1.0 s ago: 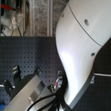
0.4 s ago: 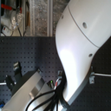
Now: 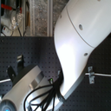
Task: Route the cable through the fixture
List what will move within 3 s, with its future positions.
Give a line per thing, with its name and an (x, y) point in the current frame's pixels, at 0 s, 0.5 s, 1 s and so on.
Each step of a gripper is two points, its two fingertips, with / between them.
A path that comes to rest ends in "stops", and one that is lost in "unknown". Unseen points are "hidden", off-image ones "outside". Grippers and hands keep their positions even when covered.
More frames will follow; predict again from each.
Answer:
white cable: (54, 78) (54, 76) (54, 75) (54, 75) (54, 75) (53, 75) (53, 76)
robot gripper: (34, 76)/(35, 79) (35, 71)/(37, 74) (37, 68)/(39, 71) (37, 68)/(39, 70) (38, 67)/(39, 70) (37, 67)/(38, 70) (36, 67)/(37, 70)

